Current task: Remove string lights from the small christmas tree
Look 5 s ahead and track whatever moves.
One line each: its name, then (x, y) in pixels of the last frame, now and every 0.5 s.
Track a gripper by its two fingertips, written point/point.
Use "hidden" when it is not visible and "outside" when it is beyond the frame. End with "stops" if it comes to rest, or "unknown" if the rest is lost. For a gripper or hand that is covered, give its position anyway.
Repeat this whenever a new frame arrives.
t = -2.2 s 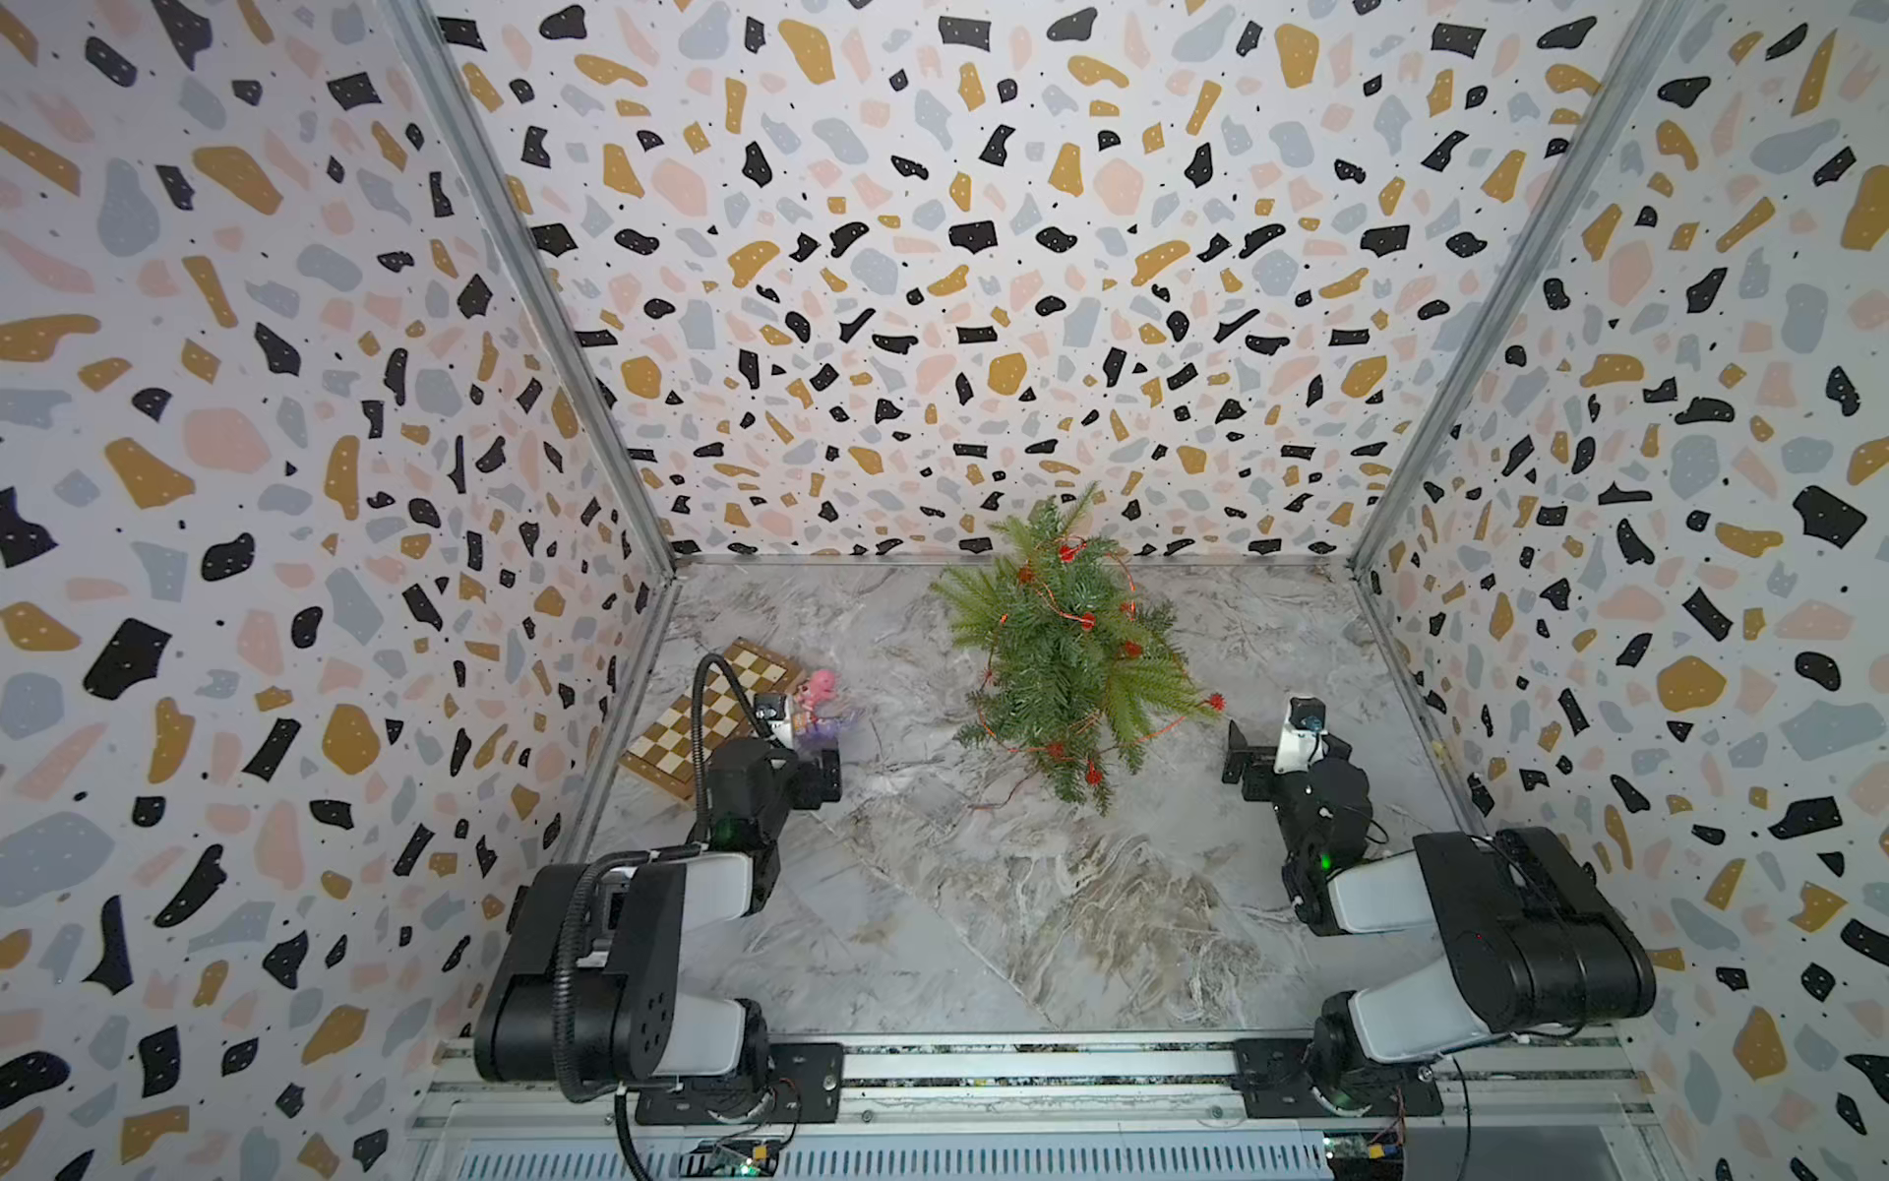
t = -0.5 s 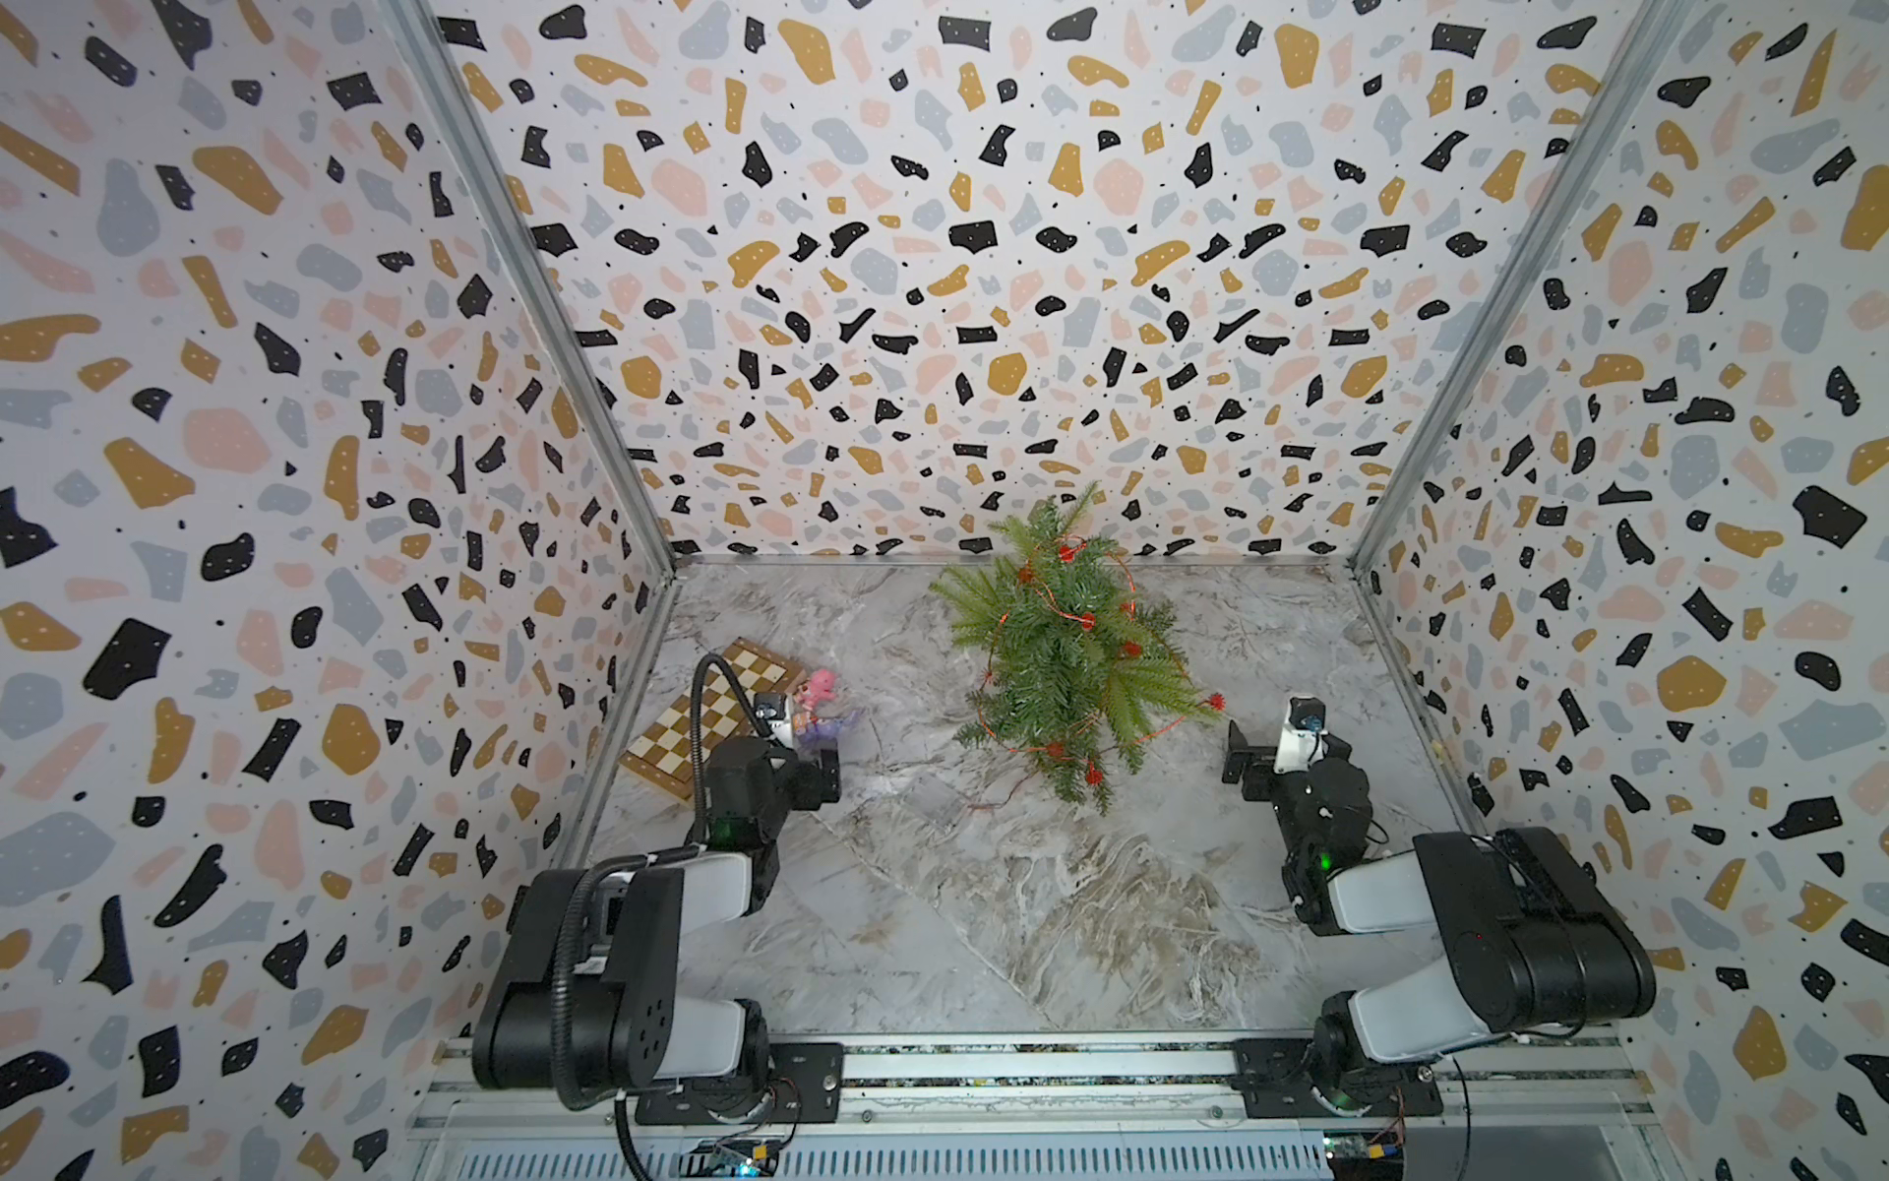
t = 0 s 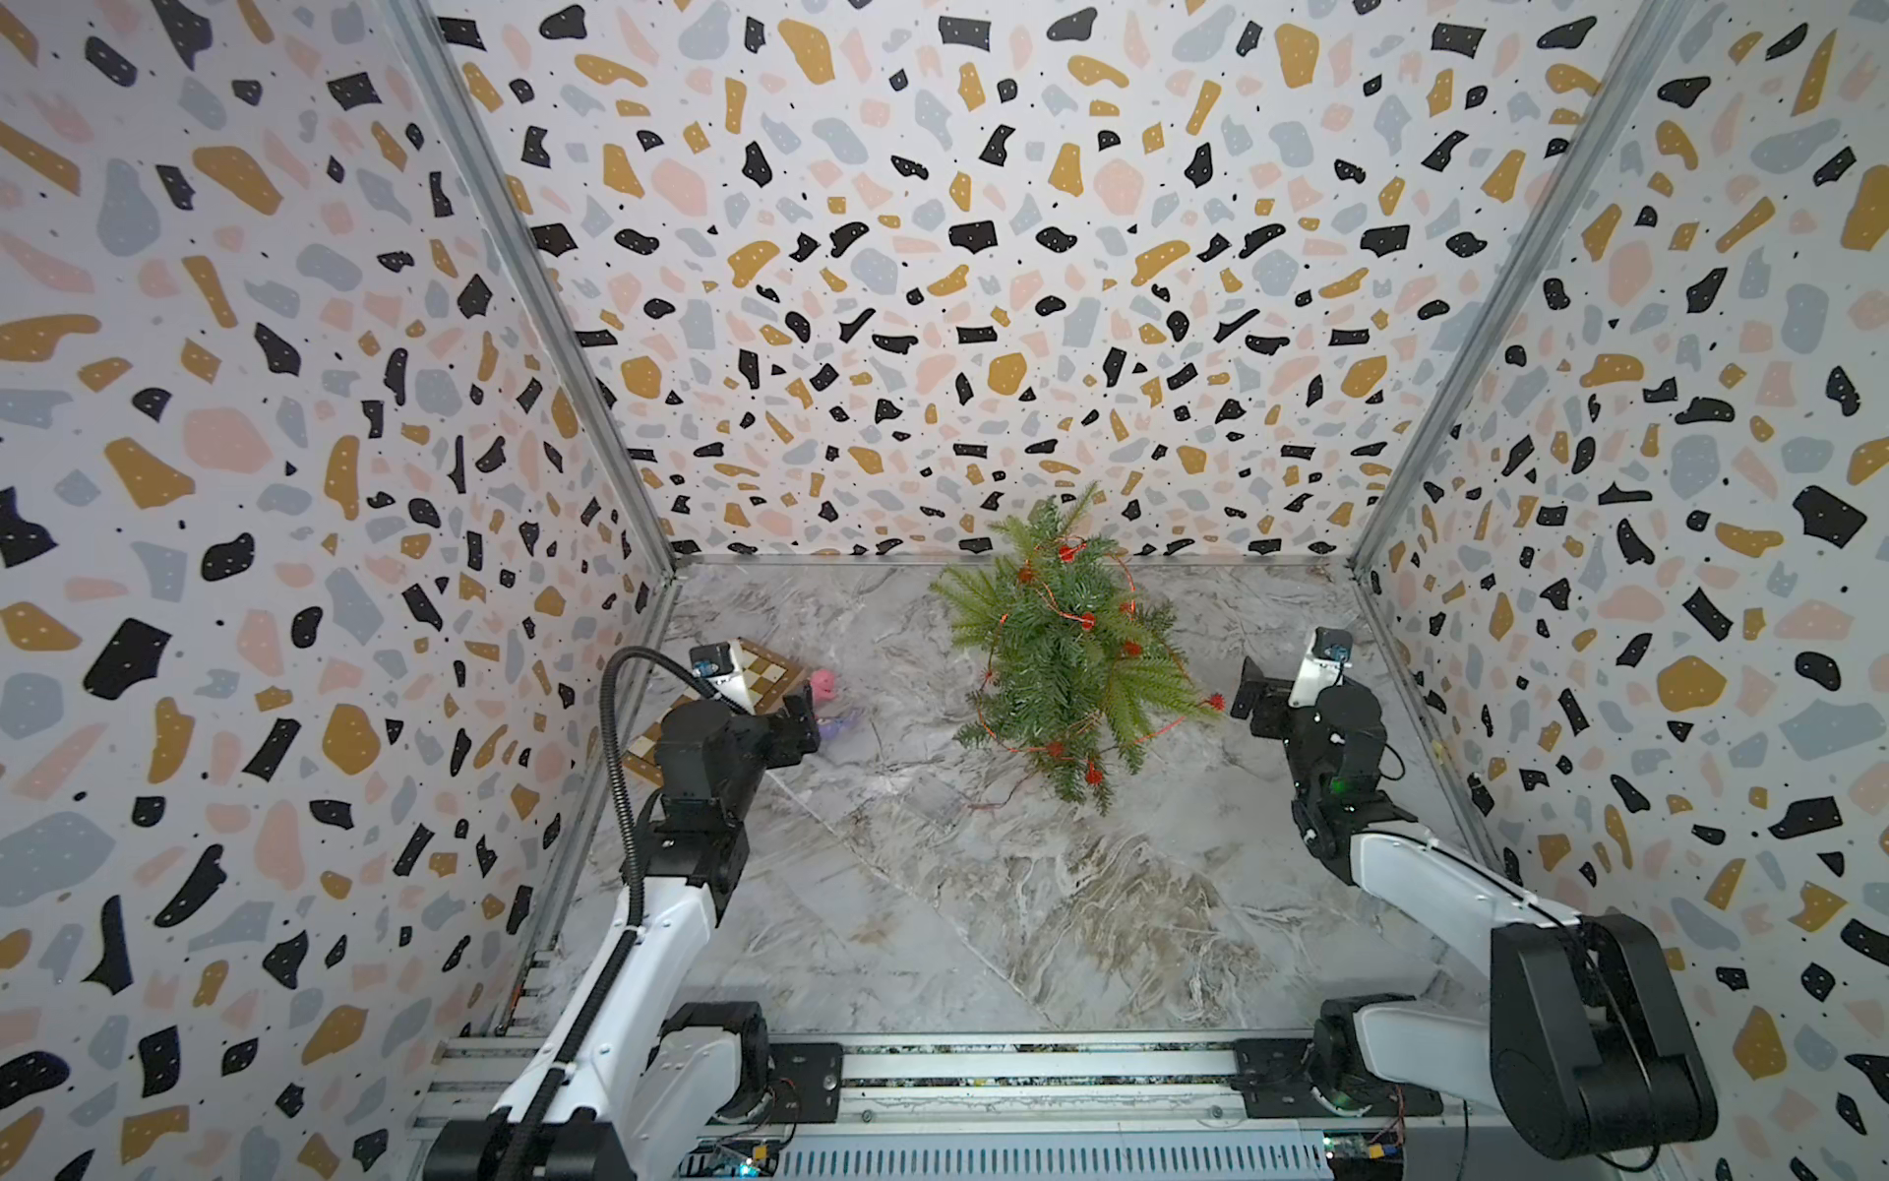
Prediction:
robot's left gripper: (740, 697)/(807, 687) (877, 677)/(930, 692) (961, 671)/(1006, 687) (1007, 643)/(1049, 655) (1012, 619)/(1051, 618) (1032, 596)/(1062, 587) (1046, 587)/(1059, 581) (1053, 581)/(1055, 580) (1046, 568)/(1047, 568) (1044, 548)/(1046, 548) (1037, 530)/(1039, 530)
robot's right gripper: (1253, 661)/(1330, 673) (1253, 647)/(1326, 656) (1193, 634)/(1260, 615) (1156, 633)/(1218, 607) (1159, 628)/(1223, 603) (1160, 632)/(1225, 606) (1161, 637)/(1225, 609) (1161, 637)/(1225, 609) (1153, 633)/(1217, 607) (1151, 613)/(1214, 589) (1152, 602)/(1217, 578)

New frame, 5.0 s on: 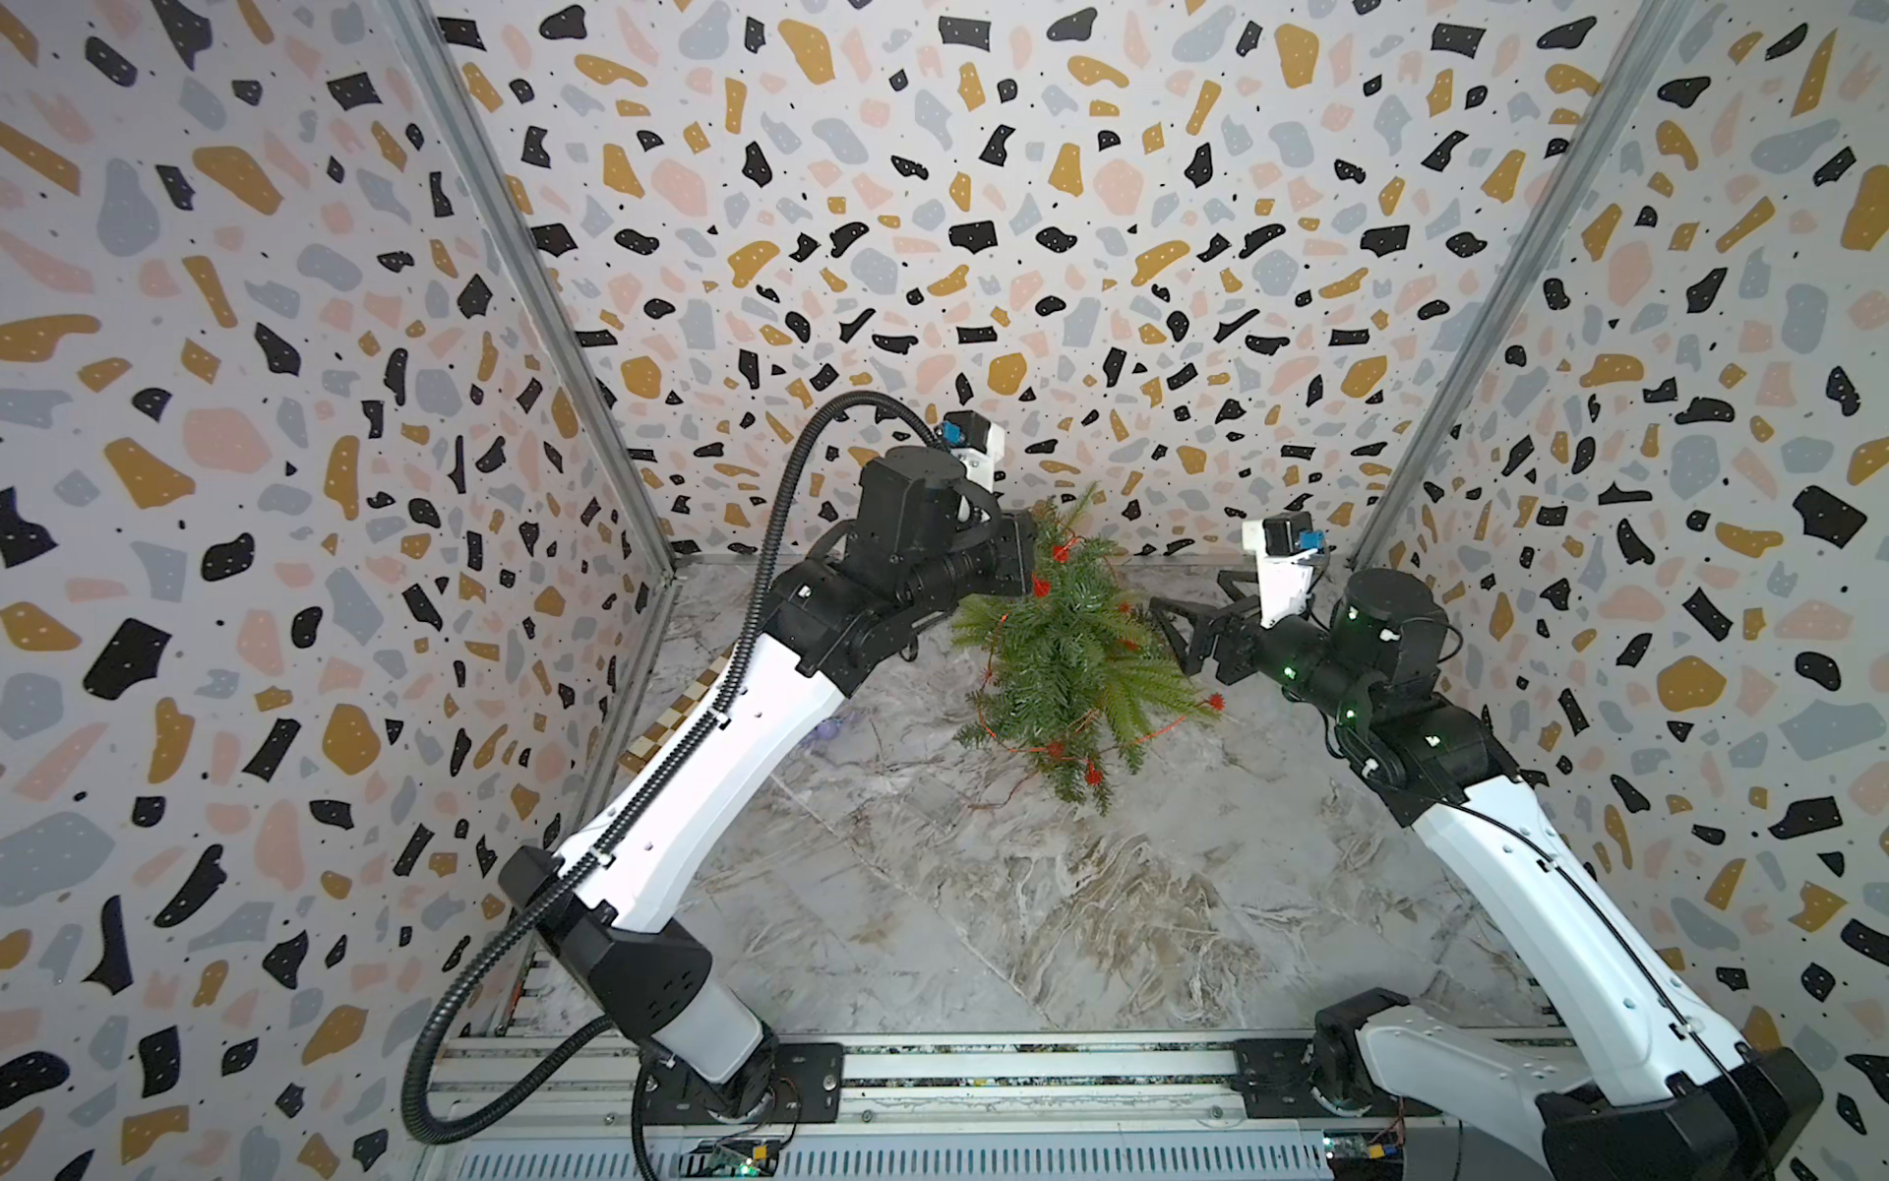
red string lights: (1077, 644) (1075, 639) (1075, 632) (1077, 627) (1080, 622) (1084, 619) (1091, 617) (1103, 619) (1114, 623) (1122, 623) (1132, 626)
robot's left gripper: (1037, 530)/(1039, 530) (1027, 508)/(1029, 509) (1035, 490)/(1036, 490) (1044, 465)/(1046, 465) (1056, 426)/(1058, 427) (1077, 425)/(1079, 426) (1104, 416)/(1106, 417) (1130, 427)/(1143, 437) (1073, 448)/(1134, 485) (914, 666)/(972, 694) (918, 725)/(974, 750)
robot's right gripper: (1152, 602)/(1217, 578) (1155, 593)/(1221, 568) (1156, 583)/(1224, 558) (1159, 567)/(1224, 540) (1120, 552)/(1172, 513) (1092, 509)/(1135, 471) (1078, 476)/(1112, 446) (1101, 459)/(1107, 454) (1139, 452)/(1144, 448) (1157, 461)/(1162, 458) (1176, 472)/(1181, 470)

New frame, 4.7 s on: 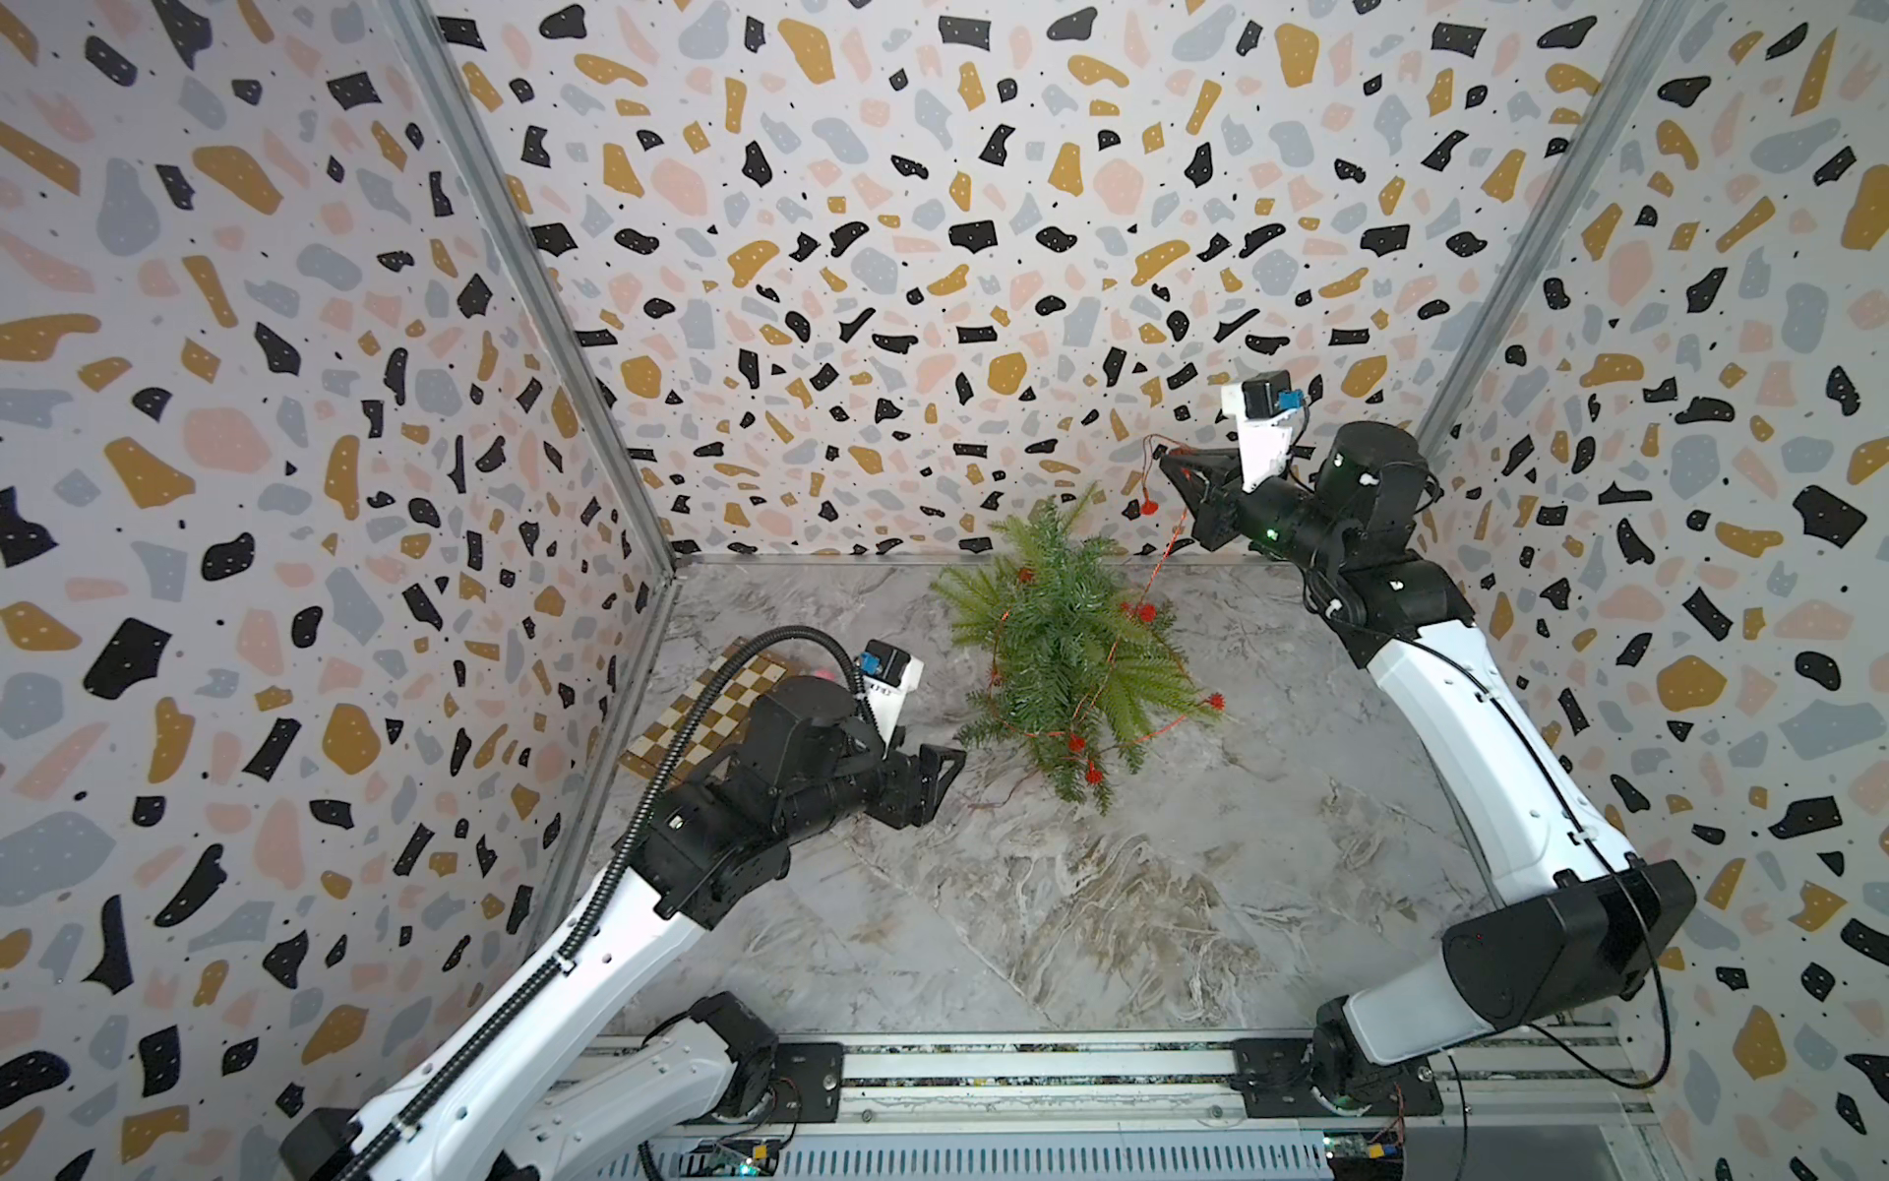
red string lights: (1125, 623) (1137, 628) (1139, 632) (1145, 647) (1145, 664) (1138, 670) (1113, 681) (1080, 703) (1072, 726) (1066, 746) (1061, 767)
robot's left gripper: (907, 734)/(961, 757) (918, 720)/(980, 748) (914, 703)/(986, 735) (925, 701)/(995, 734) (927, 712)/(995, 747) (919, 733)/(986, 765) (912, 742)/(981, 769) (908, 759)/(977, 770) (901, 754)/(971, 765) (932, 740)/(996, 749) (928, 695)/(991, 694)
robot's right gripper: (1165, 459)/(1170, 456) (1195, 473)/(1201, 471) (1207, 484)/(1213, 482) (1229, 514)/(1235, 512) (1225, 569)/(1231, 567) (1202, 615)/(1207, 612) (1164, 606)/(1167, 601) (1043, 692)/(1045, 685) (1048, 723)/(1051, 717) (1050, 755)/(1052, 747) (1010, 790)/(1012, 782)

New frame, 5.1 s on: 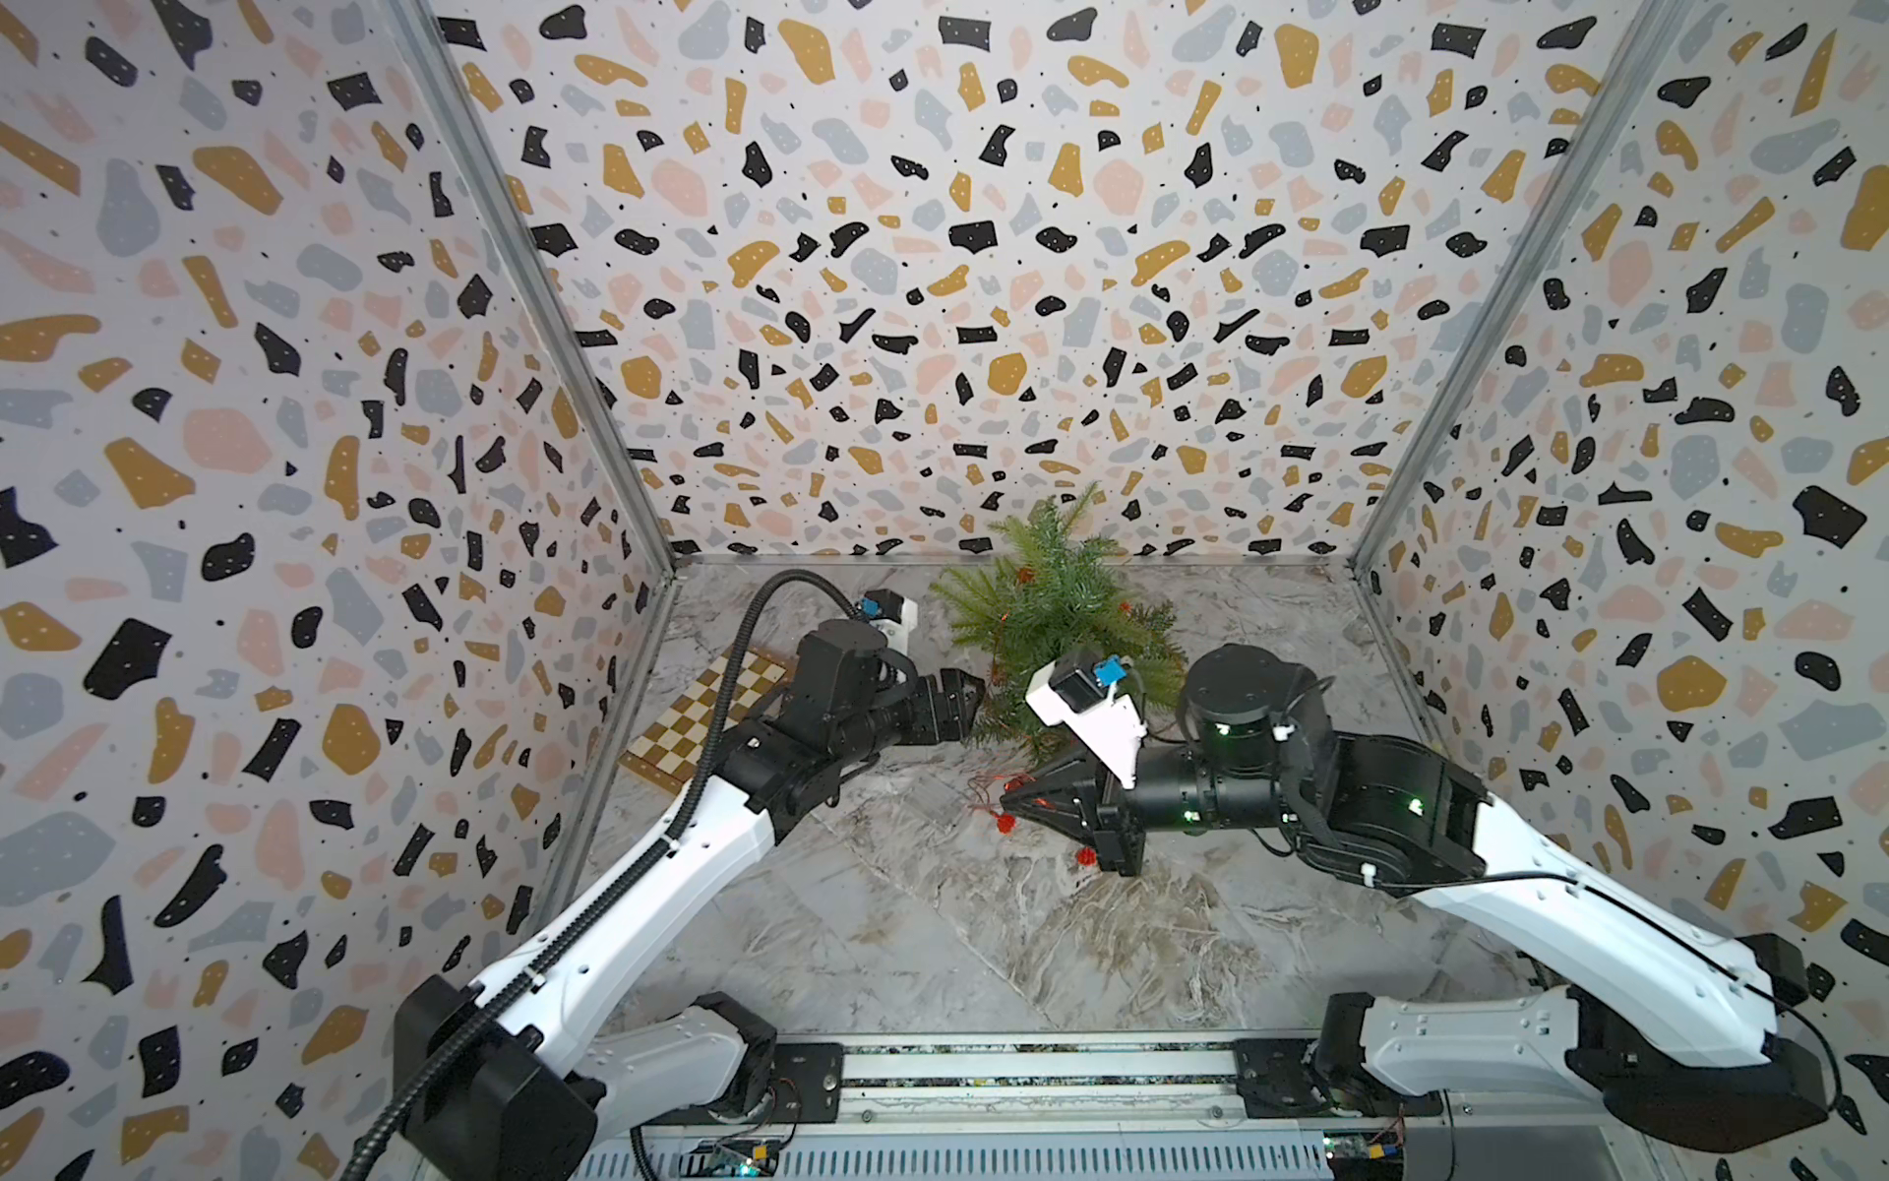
red string lights: (1060, 771) (1036, 786) (987, 791) (977, 779) (975, 778) (974, 777) (972, 777) (975, 772) (982, 768) (986, 762) (977, 747)
robot's left gripper: (919, 689)/(981, 687) (943, 677)/(996, 683) (917, 700)/(977, 711) (897, 705)/(959, 711) (924, 781)/(974, 770) (959, 780)/(999, 765) (972, 766)/(996, 756) (978, 753)/(982, 751) (955, 758)/(956, 758) (921, 738)/(923, 737) (894, 697)/(896, 697)
robot's right gripper: (1003, 802)/(1006, 794) (950, 856)/(952, 849) (894, 844)/(896, 835) (888, 792)/(891, 782) (881, 806)/(884, 797) (879, 809)/(882, 800) (885, 804)/(888, 795) (897, 791)/(900, 782) (916, 769)/(919, 761) (932, 754)/(935, 748) (943, 759)/(946, 753)

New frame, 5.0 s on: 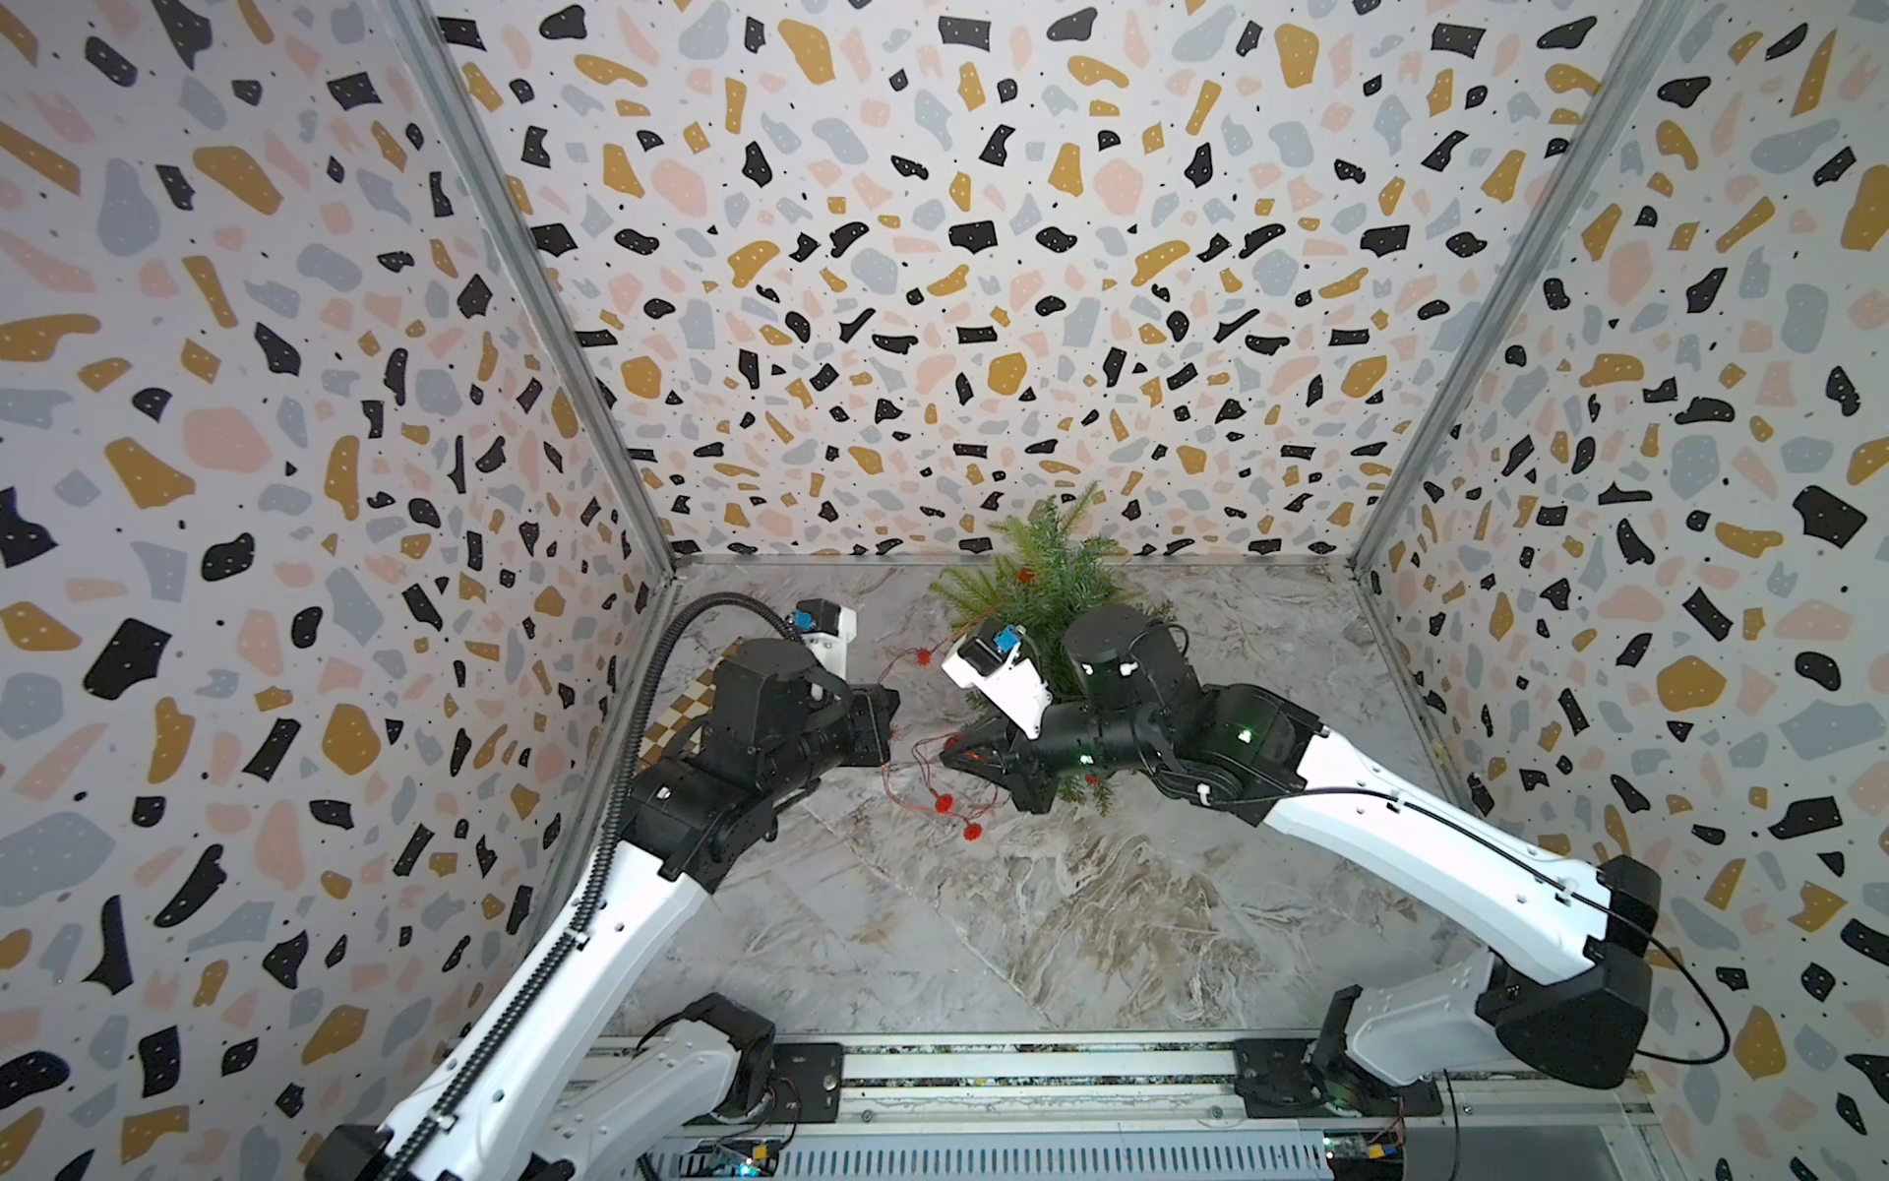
red string lights: (977, 747) (965, 732) (948, 730) (933, 722) (932, 697) (938, 647) (950, 593) (975, 576) (998, 579) (1010, 579) (1014, 580)
robot's left gripper: (894, 697)/(896, 697) (868, 660)/(870, 660) (855, 641)/(856, 641) (856, 605)/(857, 605) (848, 536)/(850, 536) (859, 472)/(861, 472) (875, 388)/(877, 388) (914, 352)/(916, 352) (959, 361)/(960, 361) (997, 372)/(998, 372) (1002, 377)/(1004, 378)
robot's right gripper: (943, 759)/(946, 753) (946, 776)/(952, 764) (928, 807)/(944, 776) (954, 749)/(974, 713) (1015, 651)/(1041, 620) (1051, 560)/(1080, 536) (1066, 525)/(1094, 508) (1068, 474)/(1094, 458) (1051, 471)/(1077, 453) (1033, 467)/(1056, 448) (1005, 479)/(1027, 459)

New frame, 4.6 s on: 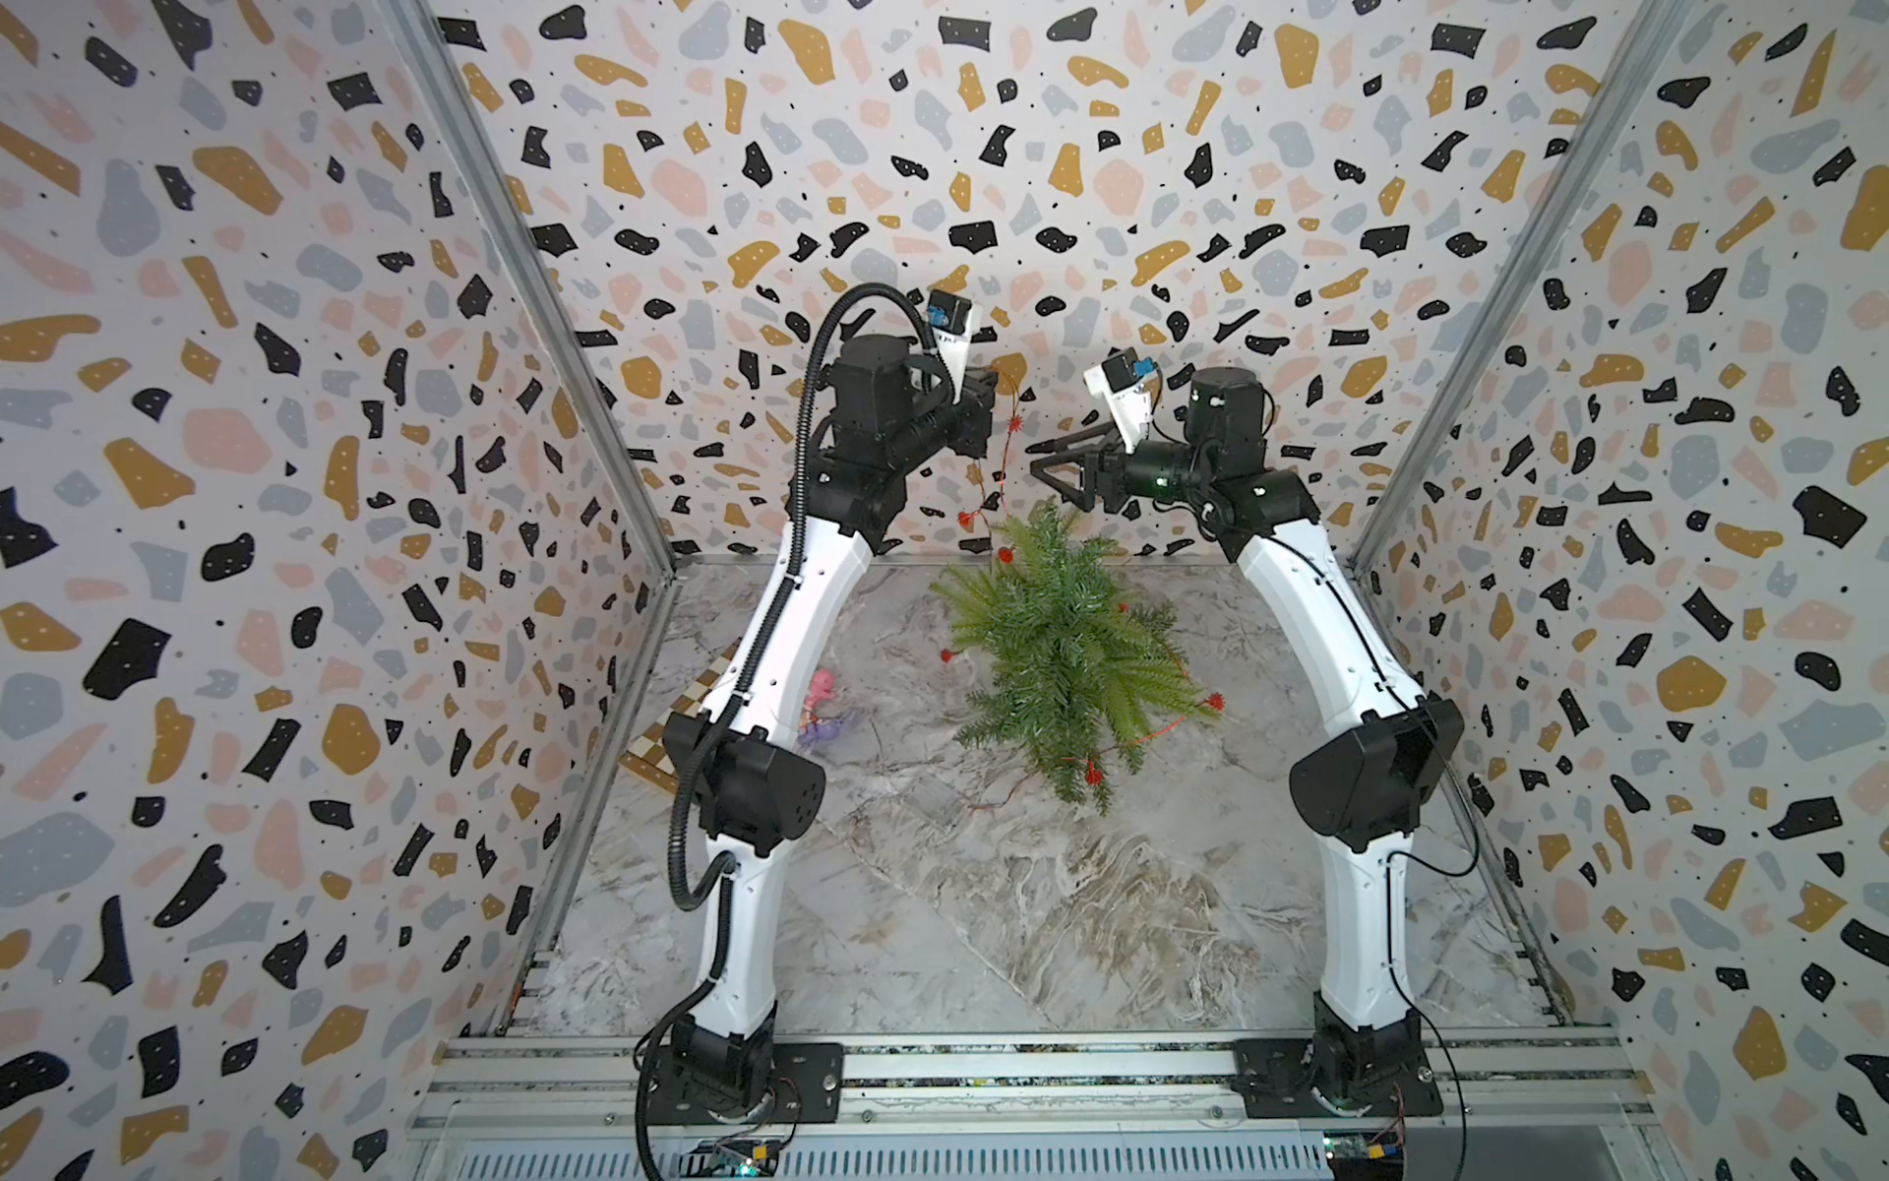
red string lights: (1012, 579) (1014, 580) (1015, 581) (1012, 579) (1021, 577) (1030, 575) (1039, 573) (1058, 563) (1097, 561) (1131, 566) (1154, 573)
robot's left gripper: (1001, 375)/(1003, 375) (1004, 379)/(1006, 379) (1014, 391)/(1016, 392) (1013, 382)/(1014, 383) (1018, 388)/(1019, 389) (1012, 402)/(1013, 403) (1011, 411)/(1012, 412) (1010, 411)/(1011, 411) (1014, 412)/(1015, 412) (1001, 417)/(1039, 437) (958, 445)/(1002, 466)
robot's right gripper: (1029, 466)/(1052, 446) (1000, 479)/(1021, 459) (999, 467)/(1016, 452) (996, 461)/(1013, 447) (1005, 452)/(1012, 447) (1042, 437)/(1043, 436) (1068, 415)/(1069, 414) (1086, 376)/(1087, 376) (1105, 373)/(1106, 372) (1165, 379)/(1166, 379) (1197, 406)/(1198, 406)

